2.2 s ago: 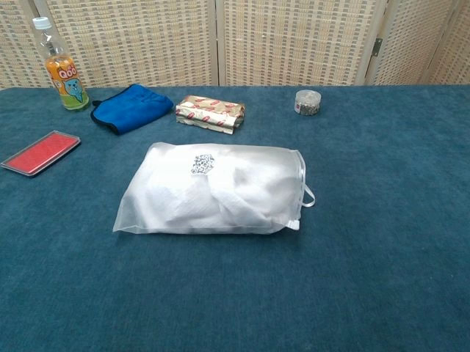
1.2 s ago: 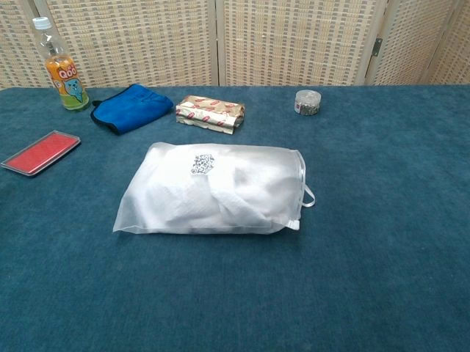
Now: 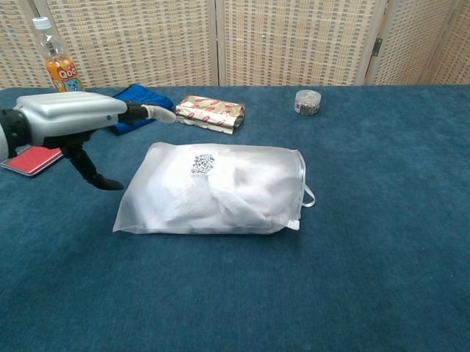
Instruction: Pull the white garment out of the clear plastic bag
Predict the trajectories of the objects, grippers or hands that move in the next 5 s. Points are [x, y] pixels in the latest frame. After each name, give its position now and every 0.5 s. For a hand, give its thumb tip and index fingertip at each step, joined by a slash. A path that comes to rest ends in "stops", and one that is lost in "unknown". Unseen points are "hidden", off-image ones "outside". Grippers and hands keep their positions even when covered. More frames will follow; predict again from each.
clear plastic bag: [216, 190] [216, 191] [214, 191] [201, 180] [206, 159] [218, 131] [228, 103] [232, 96] [236, 94] [234, 95] [229, 97]
white garment: [218, 189] [218, 190] [215, 191] [203, 180] [208, 161] [220, 133] [229, 105] [234, 97] [238, 95] [236, 97] [231, 98]
left robot hand: [123, 187]/[175, 120] [150, 209]/[202, 150] [163, 217]/[203, 164] [164, 203]/[175, 168] [157, 174]/[176, 132] [166, 147]/[182, 99] [175, 120]/[187, 66] [180, 112]/[190, 56] [184, 108]/[196, 50] [186, 104]/[199, 45] [185, 98]/[199, 40]
right robot hand: outside outside outside outside outside outside [376, 116]/[352, 81] [352, 113]/[334, 75] [336, 113]/[319, 72] [324, 112]/[308, 78] [315, 108]/[301, 86]

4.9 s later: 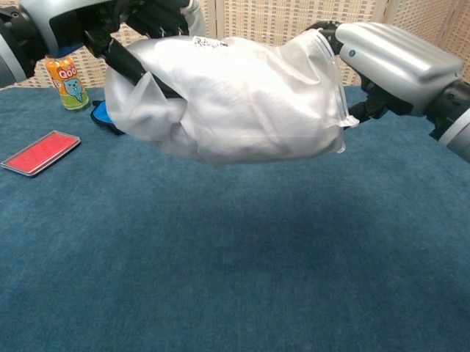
clear plastic bag: [229, 98] [227, 103] [231, 130] [244, 169] [251, 190] [250, 188] [250, 191] [252, 193] [253, 194] [254, 196] [249, 194]
white garment: [231, 98] [231, 104] [239, 130] [256, 168] [262, 188] [261, 186] [261, 188] stops
left robot hand: [185, 99]/[199, 41] [178, 106]/[194, 49] [168, 131]/[194, 77] [148, 160]/[183, 113] [101, 182]/[123, 155] [123, 218]/[144, 194] [145, 229]/[176, 205] [152, 234]/[183, 214] [164, 239]/[188, 221] [167, 240]/[184, 224] [169, 233]/[172, 224]
right robot hand: [316, 110]/[301, 85] [320, 106]/[306, 90] [332, 112]/[318, 102] [331, 126]/[323, 119] [326, 133]/[317, 127] [322, 130]/[313, 123] [322, 133]/[313, 127] [321, 136]/[313, 130] stops

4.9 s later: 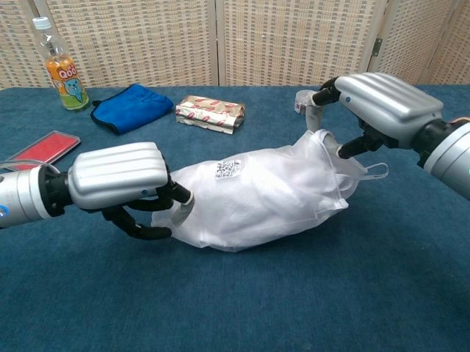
clear plastic bag: [250, 194] [244, 192] [224, 188] [194, 185] [163, 180] [153, 179] [153, 178] [158, 181] stops
white garment: [263, 192] [259, 191] [255, 185] [286, 170] [315, 155] [347, 161] [352, 172] [344, 186] [343, 187] [348, 191] [347, 192]
left robot hand: [171, 233]/[175, 224] [162, 231]/[159, 224] [136, 220]/[133, 213] [103, 206]/[99, 198] [70, 191]/[67, 184] [60, 185]/[58, 178] [61, 183]/[59, 175] [52, 189]/[85, 128] [14, 172]/[49, 92] [0, 166]/[31, 84] outside
right robot hand: [321, 137]/[314, 132] [321, 137]/[313, 132] [328, 125]/[320, 120] [383, 86]/[373, 80] [455, 36]/[446, 27] outside [428, 87]/[419, 84] [416, 128]/[374, 65] [436, 117]/[393, 28] [448, 142]/[394, 56] outside

